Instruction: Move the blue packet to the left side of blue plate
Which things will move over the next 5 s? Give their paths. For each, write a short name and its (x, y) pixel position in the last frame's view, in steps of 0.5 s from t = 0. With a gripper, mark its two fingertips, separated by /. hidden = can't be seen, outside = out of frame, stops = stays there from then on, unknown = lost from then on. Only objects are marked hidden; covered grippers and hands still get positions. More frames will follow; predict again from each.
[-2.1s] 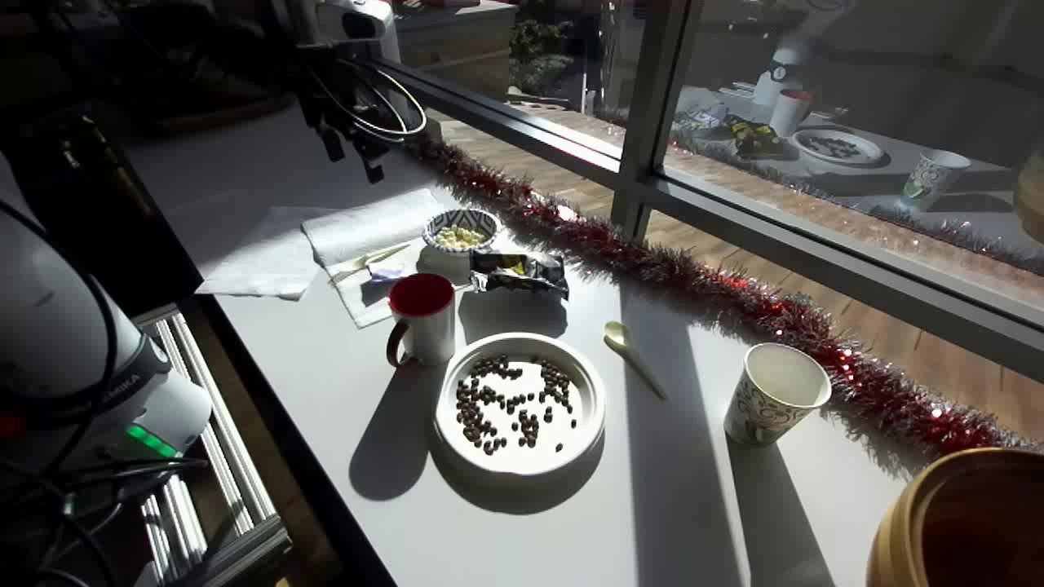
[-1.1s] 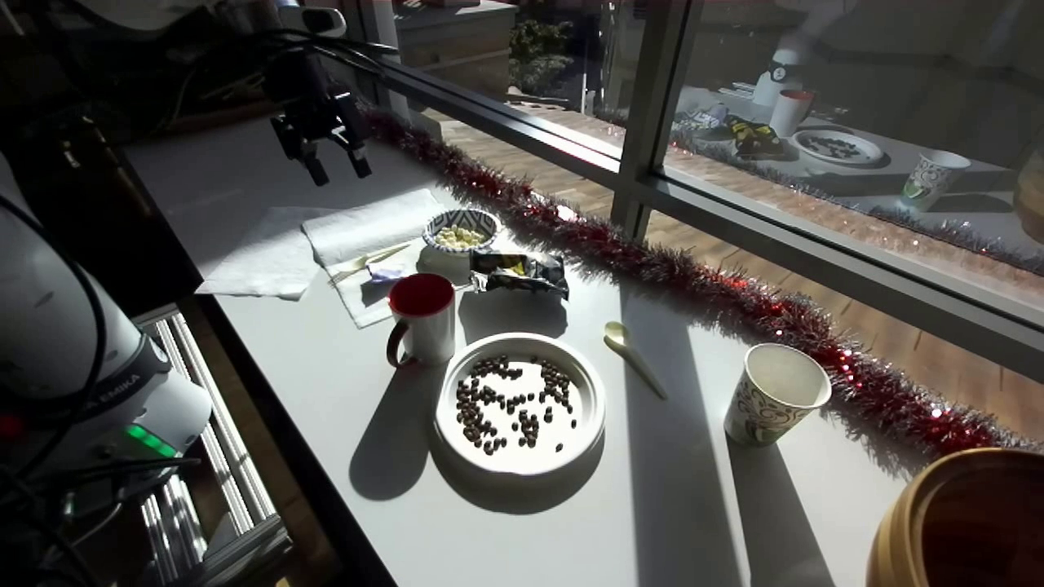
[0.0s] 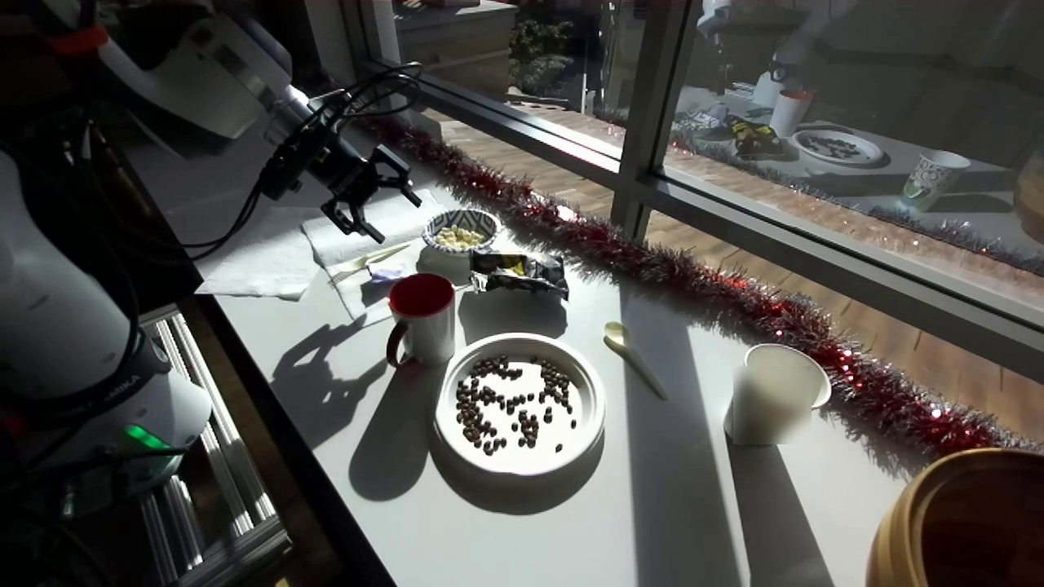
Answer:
small blue packet: (388, 272) (388, 272) (388, 272) (388, 272) (388, 272) (388, 272) (398, 269) (405, 265) (405, 262) (388, 241) (378, 189)
gripper: (418, 204)/(384, 237) (414, 206)/(380, 240) (405, 220)/(369, 253) (402, 243)/(363, 272) (403, 243)/(367, 271) (404, 245)/(376, 267) (402, 246)/(386, 260) (400, 249)/(394, 255) (397, 255)/(396, 255) (375, 229)/(374, 229) (359, 178)/(359, 178)

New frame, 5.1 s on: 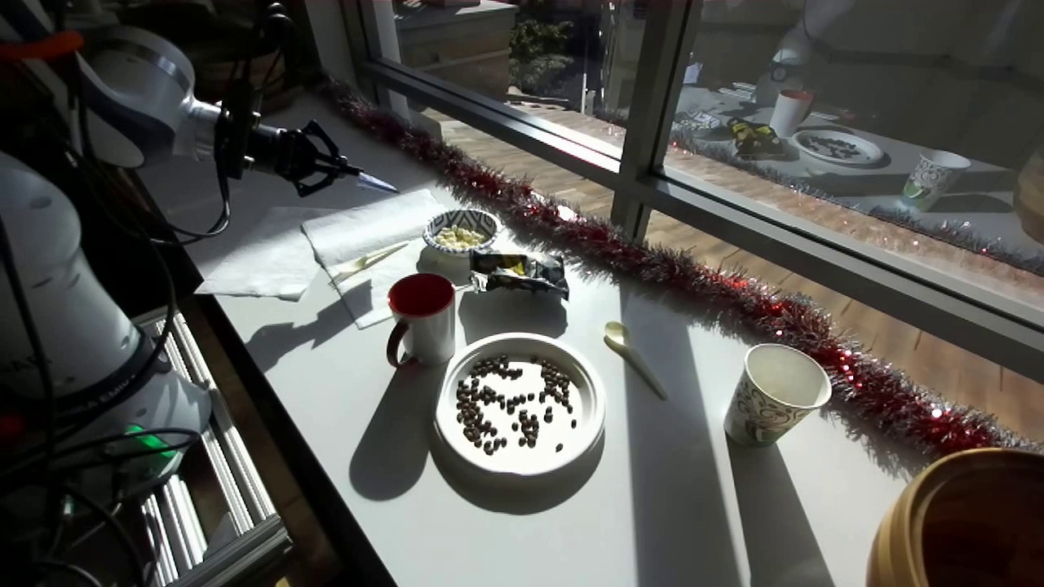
small blue packet: (377, 183) (390, 162) (395, 177) (397, 174) (405, 175) (400, 181) (406, 183) (419, 189) (427, 198) stops
gripper: (361, 171)/(361, 171) (372, 151)/(372, 151) (379, 170)/(379, 171) (381, 166)/(381, 167) (395, 170)/(395, 170) (386, 176)/(386, 177) (391, 175)/(391, 175) (404, 182)/(405, 182) (412, 184)/(414, 196) (394, 183)/(385, 216) (365, 143)/(338, 178)

